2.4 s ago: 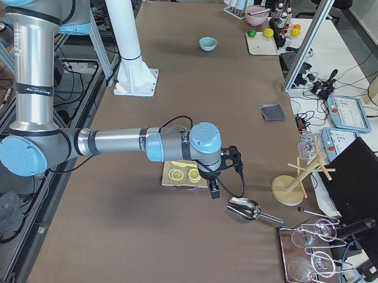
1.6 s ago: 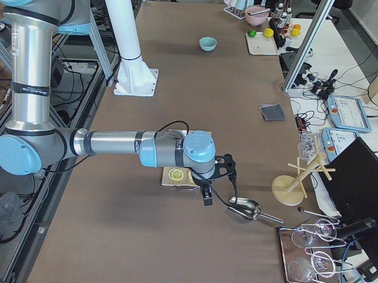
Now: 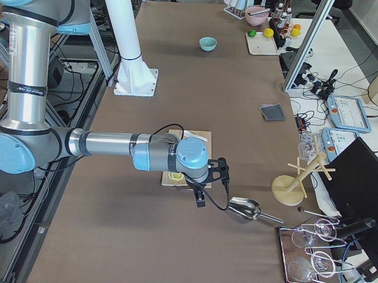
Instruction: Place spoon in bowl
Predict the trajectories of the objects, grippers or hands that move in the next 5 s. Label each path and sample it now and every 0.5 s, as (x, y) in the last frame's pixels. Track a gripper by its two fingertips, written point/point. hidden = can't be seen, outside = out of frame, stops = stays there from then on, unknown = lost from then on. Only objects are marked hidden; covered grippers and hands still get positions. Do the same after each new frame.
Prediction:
light green bowl: (208, 44) (208, 44) (208, 44) (208, 44) (208, 44) (208, 44) (207, 45) (207, 46) (208, 57) (206, 69) (203, 81)
robot's left gripper: outside outside outside (211, 2)/(211, 5) (212, 20)/(213, 24) (209, 35)/(209, 40) (207, 41)/(206, 44) (206, 44)/(206, 44) (208, 53)/(208, 53) (202, 70)/(202, 71) (201, 78)/(201, 79)
robot's right gripper: (198, 179)/(201, 201) (198, 179)/(201, 201) (198, 178)/(202, 200) (197, 174)/(200, 196) (196, 171)/(199, 193) (195, 169)/(198, 191) (195, 167)/(199, 189) (197, 161)/(200, 183) (202, 145)/(205, 165) (207, 134)/(208, 151) (201, 131)/(201, 145)

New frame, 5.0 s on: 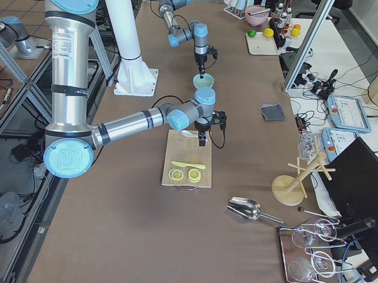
white spoon: (193, 136) (193, 136) (193, 136) (193, 136) (194, 132) (194, 129) (203, 100) (209, 84) hidden hidden hidden
robot's left gripper: (201, 78)/(201, 79) (201, 79)/(201, 79) (200, 74)/(201, 77) (200, 64)/(202, 71) (201, 61)/(203, 68) (204, 56)/(206, 62) (209, 36)/(210, 41) (212, 23)/(211, 28) (213, 22)/(212, 27) (214, 20)/(214, 26) (219, 9)/(217, 15)
robot's right gripper: (201, 131)/(202, 146) (200, 128)/(199, 141) (201, 130)/(200, 142) (199, 131)/(198, 142) (198, 133)/(197, 141) (198, 130)/(198, 133) (208, 99)/(207, 101) (214, 81)/(214, 83) (214, 79)/(214, 81) (217, 76)/(214, 84) (223, 97)/(221, 110)

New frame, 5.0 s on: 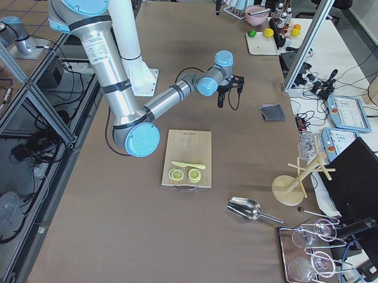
robot's left gripper: (219, 10)/(217, 16) outside outside outside outside outside stops
robot's right gripper: (223, 94)/(221, 107) (223, 133)/(224, 150) (216, 157)/(220, 176) (206, 169)/(212, 189) (203, 173)/(208, 193) (203, 173)/(208, 194) (203, 173)/(208, 194) (203, 172)/(207, 193) (201, 171)/(206, 192) (202, 173)/(206, 194) (203, 174)/(208, 195)

